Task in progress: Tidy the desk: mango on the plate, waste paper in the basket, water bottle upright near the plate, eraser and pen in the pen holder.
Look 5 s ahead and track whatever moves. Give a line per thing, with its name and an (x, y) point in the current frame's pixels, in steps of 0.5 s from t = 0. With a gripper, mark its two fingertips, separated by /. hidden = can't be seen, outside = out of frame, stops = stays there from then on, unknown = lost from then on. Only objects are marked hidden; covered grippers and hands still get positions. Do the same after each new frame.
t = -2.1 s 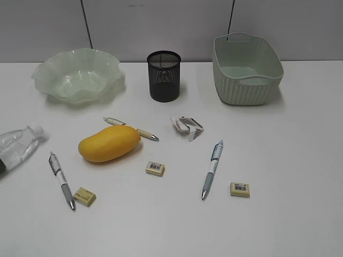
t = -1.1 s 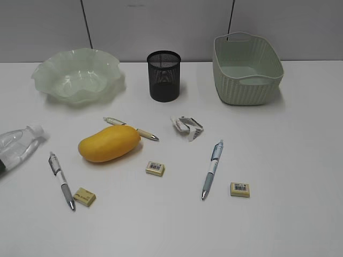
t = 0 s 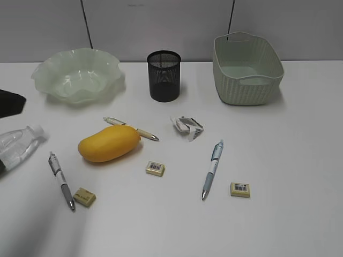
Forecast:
yellow mango: (109, 143) (109, 143) (109, 143) (111, 143) (110, 119) (83, 55) (70, 46) (74, 78) (73, 80) stops
robot's left gripper: outside/(5, 99) (51, 116)/(65, 139) (78, 125)/(88, 146) (89, 140)/(96, 159) (86, 131)/(94, 150) (52, 49)/(71, 66) (47, 46)/(68, 54) (50, 52)/(75, 60) (43, 32)/(69, 40) outside/(25, 38) outside

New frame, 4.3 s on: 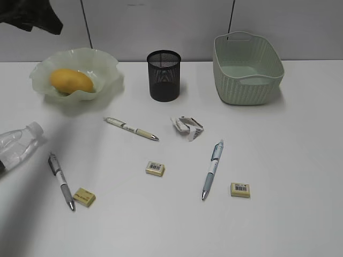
robot's left gripper: (28, 23)/(54, 27) outside/(0, 31) outside outside stops
robot's right gripper: outside outside outside outside outside outside (310, 70)/(342, 63) (221, 85)/(247, 74) (191, 108)/(212, 96) (174, 122)/(197, 110) (181, 136)/(199, 125)

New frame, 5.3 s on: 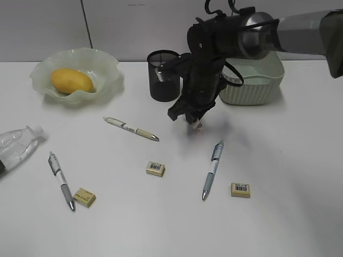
crumpled waste paper: (193, 119) (232, 63) (263, 22) (255, 57) (249, 75) stops
robot's right gripper: (192, 123)/(196, 120) (202, 54)/(207, 51) (272, 27)/(278, 25) (250, 45)/(268, 42) (255, 43)/(282, 39) (293, 17)/(324, 12) outside outside outside stops

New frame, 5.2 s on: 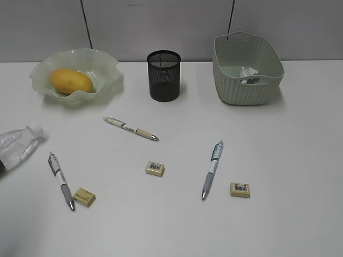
clear water bottle: (14, 149) (14, 149) (14, 149) (14, 149) (12, 149) (11, 145) (9, 131) (2, 97) (4, 102) (7, 106) (16, 109)
robot's left gripper: outside outside outside outside outside outside/(2, 159) outside/(13, 142) outside outside outside/(24, 96) (13, 105)/(38, 105)

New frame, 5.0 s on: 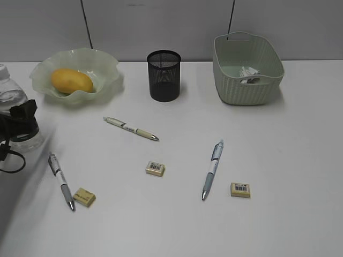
robot's left gripper: (13, 105)/(38, 105) (14, 111)/(43, 111) (7, 120)/(38, 120) (7, 117)/(39, 118) outside/(30, 122) outside/(20, 135) outside outside outside outside outside

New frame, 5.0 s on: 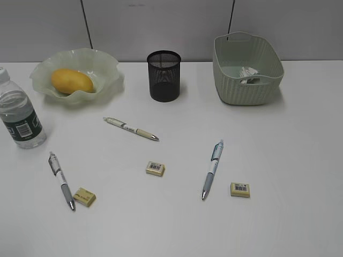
robot's right gripper: outside outside outside outside outside (275, 128)/(307, 126) (215, 144)/(235, 148) (209, 159)/(226, 165) (211, 167)/(222, 171) (210, 167)/(219, 171) (206, 140)/(212, 142)

